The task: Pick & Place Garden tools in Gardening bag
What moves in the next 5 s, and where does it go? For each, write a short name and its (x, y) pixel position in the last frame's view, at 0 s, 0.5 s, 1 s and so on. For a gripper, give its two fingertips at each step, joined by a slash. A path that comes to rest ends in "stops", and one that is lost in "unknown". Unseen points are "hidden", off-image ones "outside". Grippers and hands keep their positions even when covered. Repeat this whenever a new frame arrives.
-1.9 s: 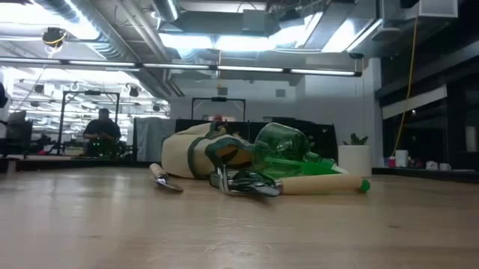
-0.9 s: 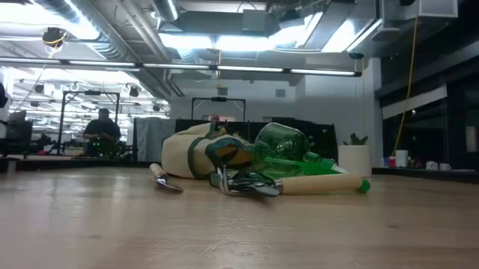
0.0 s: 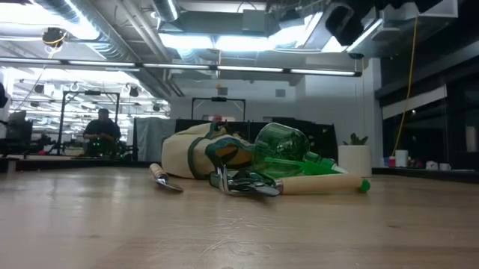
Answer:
green spray bottle: (301, 156) (301, 156) (301, 156) (301, 156) (301, 156) (301, 156) (301, 156) (301, 156) (301, 156) (301, 156) (313, 152)
robot's right gripper: outside (363, 29)/(362, 31) (340, 36)/(329, 50) (394, 71)/(359, 97) (331, 131)/(313, 130) (325, 164)/(309, 159) (327, 178)/(312, 172) (274, 125)/(264, 123) (242, 108)/(241, 102) (245, 115)/(245, 108) (243, 136)/(243, 126)

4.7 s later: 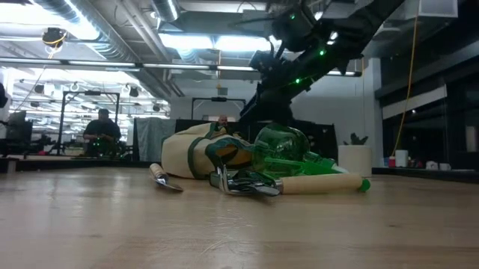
beige and green gardening bag: (214, 152) (214, 152) (214, 152) (214, 152) (214, 152) (214, 152) (217, 152) (243, 136) (279, 127) (304, 132) (301, 130)
green spray bottle: (301, 156) (324, 152) (335, 152) stops
robot's right gripper: (240, 124)/(241, 116) (246, 136)/(246, 126) (242, 129)/(241, 120) (244, 132)/(243, 124) (242, 134)/(240, 125) (236, 140)/(235, 132) (238, 139)/(238, 138) (249, 119)/(249, 119) (288, 85)/(288, 85) (325, 96)/(325, 96) (328, 67)/(328, 67)

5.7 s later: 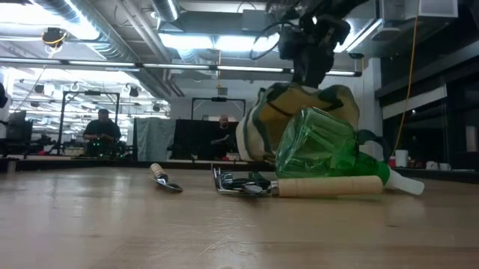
beige and green gardening bag: (298, 126) (251, 112) (212, 69) (213, 66) (213, 75) (213, 105) (210, 106) (209, 103) (200, 96) (199, 90) (201, 85)
robot's left gripper: outside outside outside outside outside (169, 37)/(165, 30) (163, 61)/(161, 63) (161, 67)/(163, 72) (159, 73)/(163, 77) (157, 75)/(161, 78) (158, 79)/(158, 79)
robot's right gripper: (307, 88)/(307, 88) (266, 73)/(266, 73) (244, 36)/(244, 36) (253, 21)/(253, 21) (230, 32)/(230, 32) (237, 70)/(237, 70) (234, 72)/(234, 72) (229, 68)/(229, 68) (224, 60)/(224, 60) (219, 51)/(219, 51) (219, 50)/(219, 51)

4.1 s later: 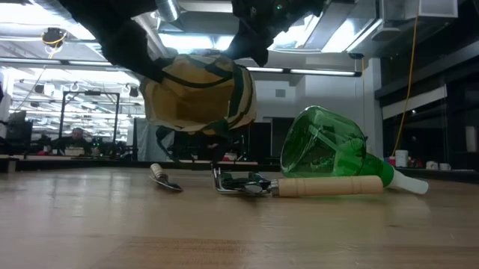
beige and green gardening bag: (198, 94) (200, 89) (193, 90) (155, 113) (133, 123) (142, 125) (162, 130) (168, 132) (173, 133) stops
wooden-handled trowel: (165, 178) (165, 178) (165, 178) (154, 177) (109, 175) stops
robot's left gripper: (157, 75)/(161, 80) (158, 75)/(160, 77) (158, 80)/(158, 80) (135, 76)/(135, 75) (129, 87)/(129, 87) (140, 91)/(141, 91) (143, 112)/(147, 109) (157, 90)/(162, 85) (159, 49)/(160, 43) (145, 22)/(143, 13) (89, 65)/(82, 56)
robot's right gripper: (223, 58)/(223, 58) (219, 51)/(219, 51) (219, 52)/(220, 53) (221, 54)/(221, 58) (259, 57)/(251, 65) (259, 51)/(250, 59) (260, 52)/(250, 60) (267, 56)/(258, 65) (308, 72)/(296, 83) (348, 72)/(332, 85) (371, 98)/(352, 111)

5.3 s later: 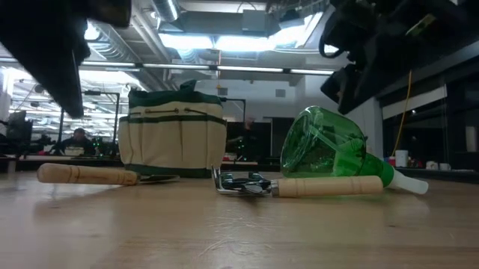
wooden-handled trowel: (108, 176) (108, 176) (108, 176) (108, 176) (108, 176) (108, 176) (105, 151) (121, 51) (155, 23) (164, 20) (154, 34)
robot's left gripper: (80, 119)/(78, 117) (90, 148)/(96, 151) (91, 149)/(98, 152) (79, 174)/(84, 183) (83, 181)/(89, 189) (85, 183)/(86, 186) (64, 162)/(62, 166) (98, 43)/(97, 44) (131, 20)/(131, 20) (146, 14)/(146, 13) (132, 35)/(133, 36)
robot's right gripper: (359, 100)/(342, 111) (346, 88)/(330, 100) (345, 88)/(328, 100) (324, 99)/(313, 105) stops

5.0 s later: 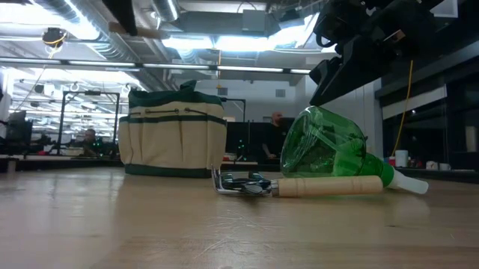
wooden-handled trowel: (154, 34) (149, 52) (150, 71) (152, 85) (150, 96) (149, 106) (148, 111) stops
robot's left gripper: (132, 35)/(133, 36) (127, 52)/(126, 54) (128, 60)/(125, 62) (130, 76)/(126, 78) (131, 76)/(126, 79) (129, 70)/(124, 74) (135, 49)/(132, 50) (141, 23)/(136, 20) (153, 42)/(146, 38) (168, 52)/(162, 45) (200, 68)/(194, 63)

